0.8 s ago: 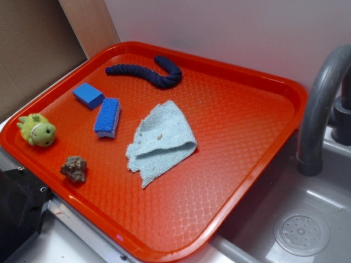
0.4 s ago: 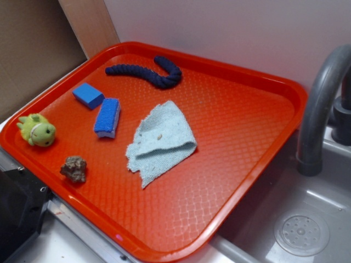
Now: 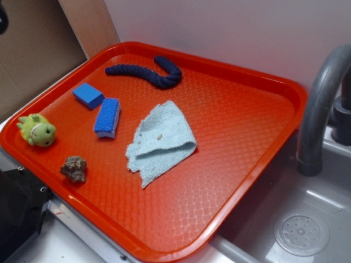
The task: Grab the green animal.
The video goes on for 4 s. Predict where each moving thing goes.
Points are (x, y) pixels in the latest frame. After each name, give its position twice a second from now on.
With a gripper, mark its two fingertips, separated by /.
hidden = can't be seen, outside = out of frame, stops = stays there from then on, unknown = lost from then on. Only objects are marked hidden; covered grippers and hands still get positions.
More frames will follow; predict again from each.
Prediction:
green plush animal: (37, 130) (37, 130) (37, 130) (35, 132) (32, 134) (26, 133) (34, 111) (67, 61) (89, 41)
robot's right gripper: outside/(5, 22) (26, 34)/(21, 64) (52, 57)/(38, 88) (54, 95)/(36, 120) (52, 110)/(37, 134) (45, 125)/(38, 142) (46, 113)/(46, 126) (85, 48)/(100, 58) (101, 5)/(127, 7)

